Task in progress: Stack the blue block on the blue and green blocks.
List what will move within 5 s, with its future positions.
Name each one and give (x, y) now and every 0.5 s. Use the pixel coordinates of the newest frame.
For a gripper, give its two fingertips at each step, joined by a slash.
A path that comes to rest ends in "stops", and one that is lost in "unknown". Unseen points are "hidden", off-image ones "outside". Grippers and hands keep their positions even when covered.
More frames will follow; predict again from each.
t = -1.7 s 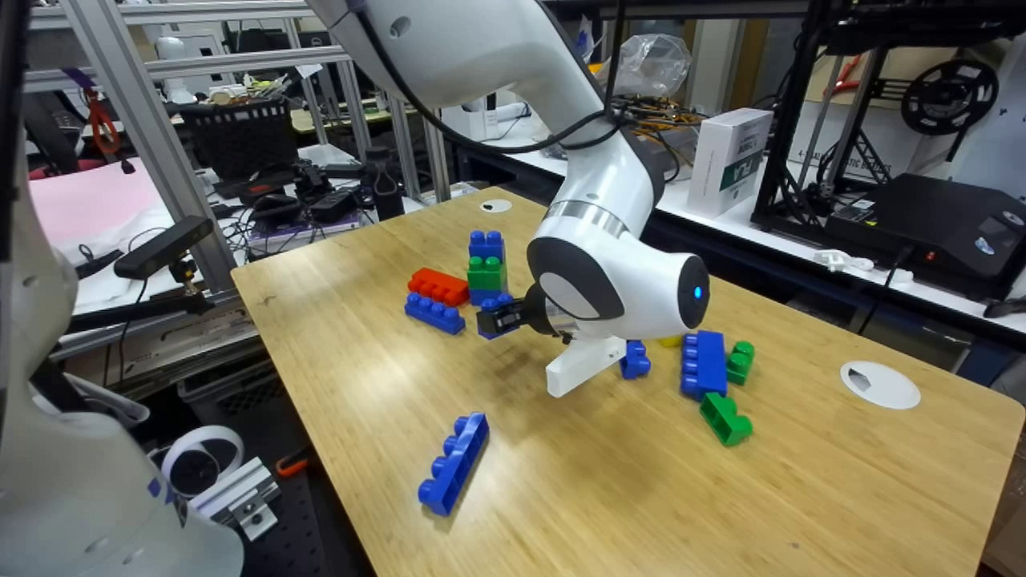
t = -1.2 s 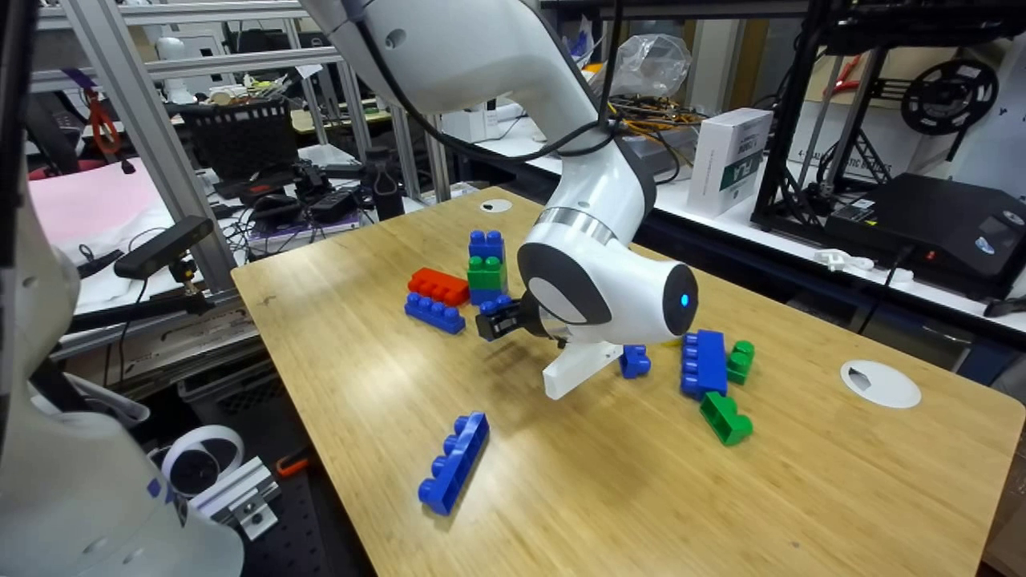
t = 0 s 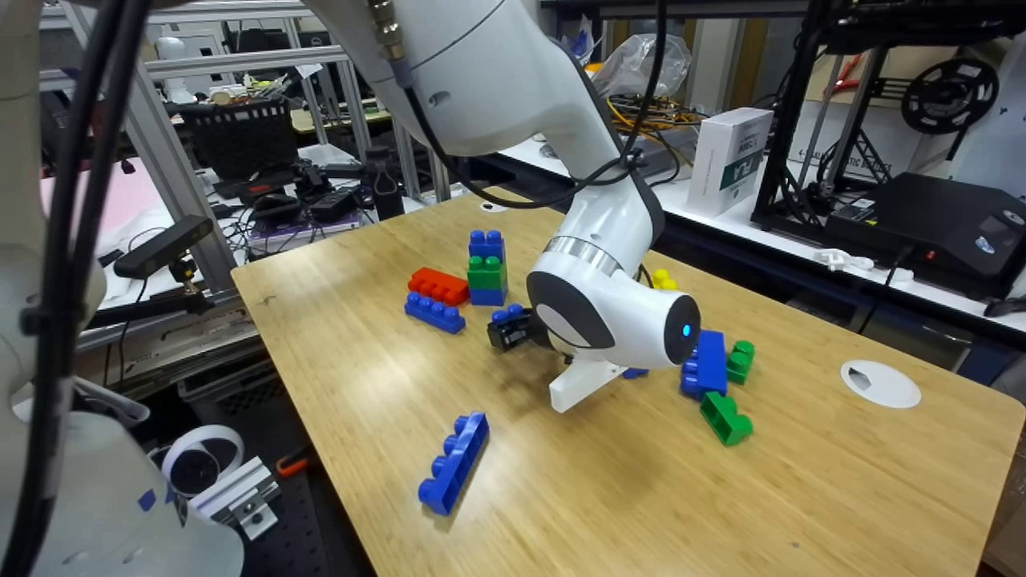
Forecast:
gripper: (521, 319)/(491, 333) (525, 319)/(492, 336) (528, 312)/(488, 334) (507, 262)/(463, 287) (518, 216)/(464, 225) (536, 212)/(479, 207) (534, 223)/(478, 215) (526, 223)/(470, 215) (526, 223)/(470, 215) (522, 248)/(470, 244) (524, 276)/(476, 279)

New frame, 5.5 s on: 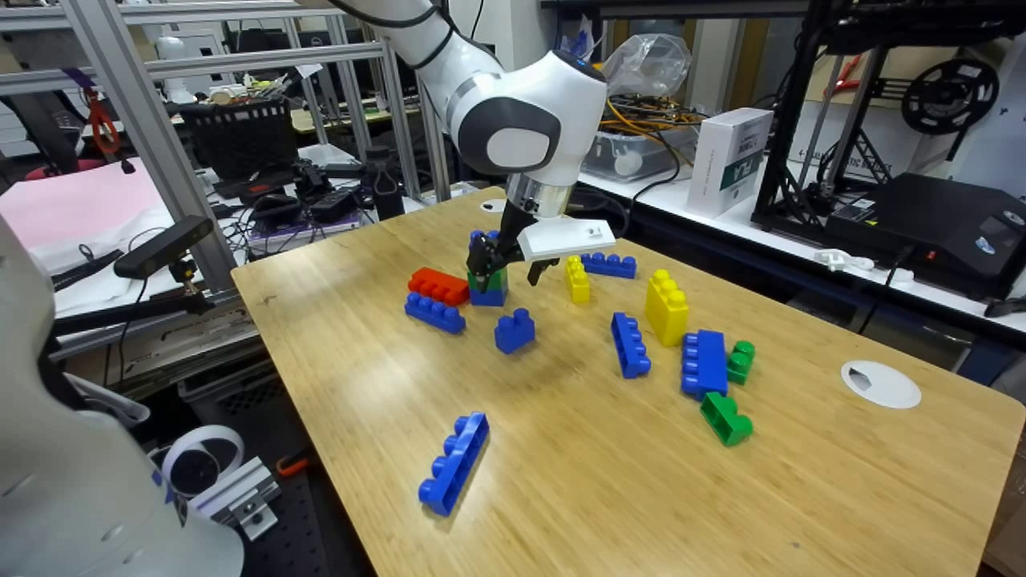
small blue block: (515, 332) (515, 332) (515, 332) (515, 332) (515, 332) (515, 332) (515, 332) (514, 332) (513, 333) (512, 310) (499, 269)
gripper: (530, 283)/(484, 291) (523, 299)/(479, 308) (525, 305)/(483, 318) (523, 311)/(483, 326) (529, 310)/(490, 328) (530, 311)/(492, 330) (529, 318)/(489, 336) (529, 323)/(490, 342) (527, 327)/(498, 341) (527, 307)/(496, 319) (515, 257)/(481, 266)

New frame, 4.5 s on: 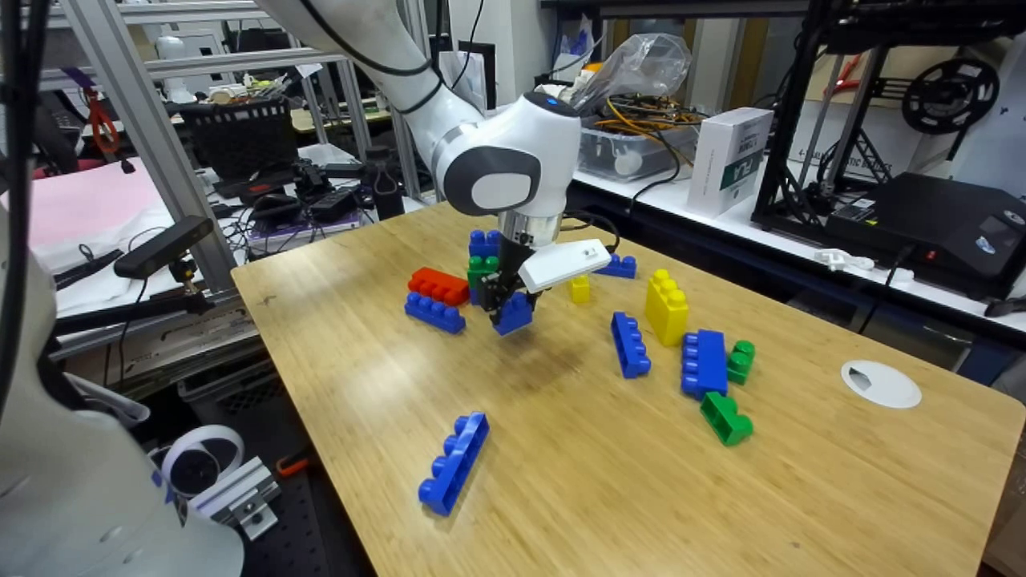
small blue block: (513, 313) (500, 272) (488, 236) (478, 224) (468, 222) (463, 221) (463, 221) (465, 222) (467, 225) (470, 228) (473, 232)
gripper: (527, 311)/(497, 323) (515, 259)/(482, 268) (508, 237)/(470, 240) (497, 230)/(460, 229) (485, 229)/(448, 223) (483, 230)/(446, 222) (483, 230)/(446, 222) (484, 228)/(447, 221) (489, 222)/(452, 218) (490, 227)/(454, 224) (491, 239)/(455, 236)

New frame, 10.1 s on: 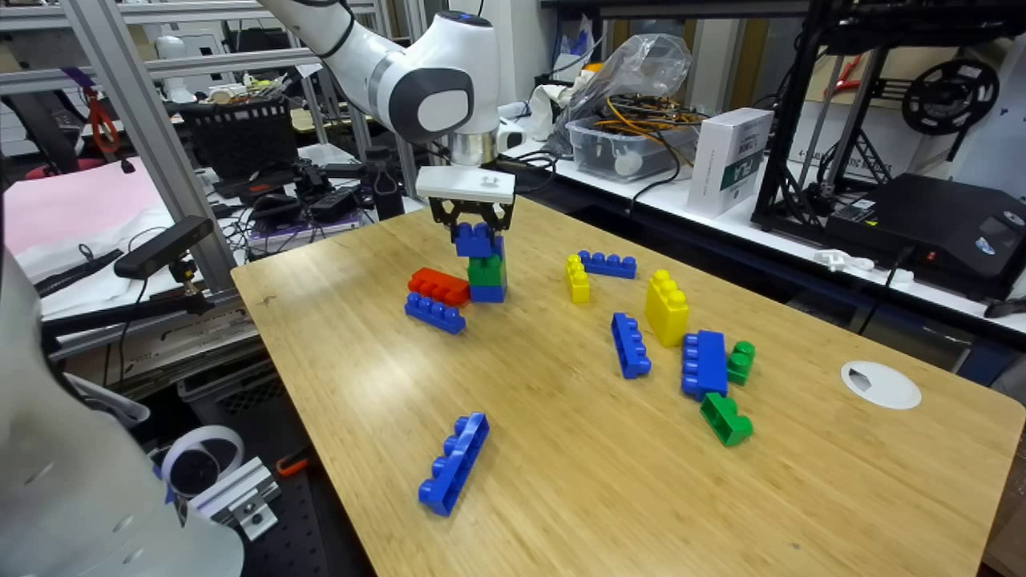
gripper: (492, 243)/(457, 241) (494, 245)/(460, 242) (495, 244)/(461, 242) (498, 248)/(464, 247) (497, 251)/(464, 250) (499, 253)/(466, 252) (501, 253)/(467, 251) (504, 250)/(461, 249) (507, 232)/(461, 232) (506, 205)/(458, 206) (504, 209)/(453, 201)

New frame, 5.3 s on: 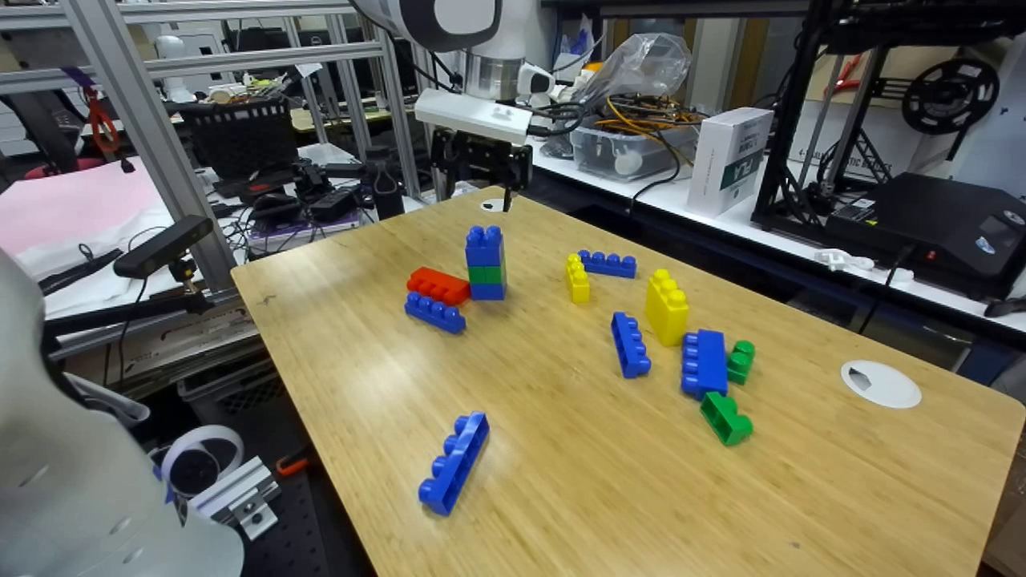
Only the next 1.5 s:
gripper: (506, 209)/(454, 197) (508, 217)/(456, 199) (508, 232)/(458, 211) (505, 248)/(455, 224)

